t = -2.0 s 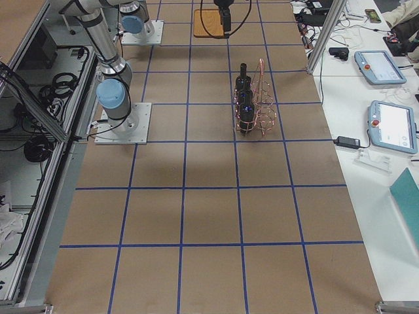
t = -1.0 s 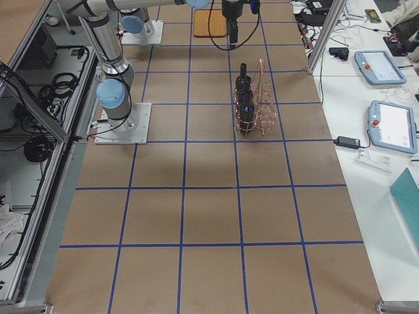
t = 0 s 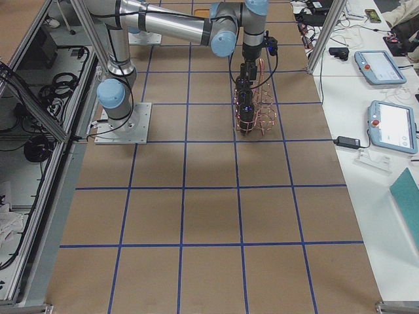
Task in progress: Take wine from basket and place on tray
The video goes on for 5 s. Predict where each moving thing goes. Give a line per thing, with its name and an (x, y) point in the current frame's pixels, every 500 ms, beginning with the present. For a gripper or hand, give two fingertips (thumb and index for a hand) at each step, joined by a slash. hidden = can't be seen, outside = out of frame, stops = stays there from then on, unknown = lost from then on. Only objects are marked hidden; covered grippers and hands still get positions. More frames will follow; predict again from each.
dark wine bottle: (245, 101) (245, 101) (245, 101) (245, 101) (245, 101) (245, 101) (244, 88) (233, 69) (221, 52) (222, 51) (224, 49)
robot's right gripper: (247, 71)/(250, 84) (246, 73)/(249, 86) (247, 76)/(250, 88) (247, 79)/(249, 90) (247, 80)/(249, 89) (247, 83)/(248, 88) (249, 73)/(250, 78) (233, 44)/(234, 49) (217, 22)/(217, 27) (222, 21)/(221, 24) (224, 29)/(224, 33)

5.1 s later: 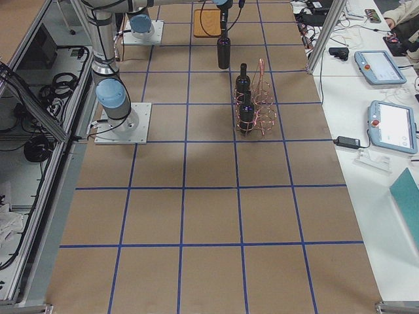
human hand: (390, 25)/(392, 27) (382, 18)/(380, 19) (373, 11)/(368, 11) (371, 9)/(365, 9) stops
robot's left gripper: outside outside outside outside outside outside outside outside outside (216, 0)/(221, 8) (220, 21)/(224, 30)
robot's right gripper: (224, 30)/(224, 34) (222, 31)/(221, 35) (222, 32)/(221, 36) (228, 23)/(227, 33) (237, 28)/(239, 40) (227, 30)/(230, 42) (220, 32)/(222, 45) stops

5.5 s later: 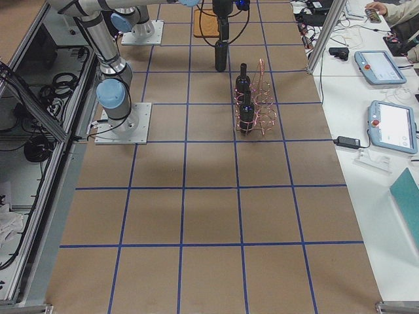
dark wine bottle: (221, 52) (221, 46) (221, 33) (221, 20) (217, 11) (211, 6) (210, 7) stops
robot's left gripper: (220, 30)/(222, 37) (221, 28)/(221, 31) (225, 9)/(226, 12) outside outside outside outside outside outside outside outside

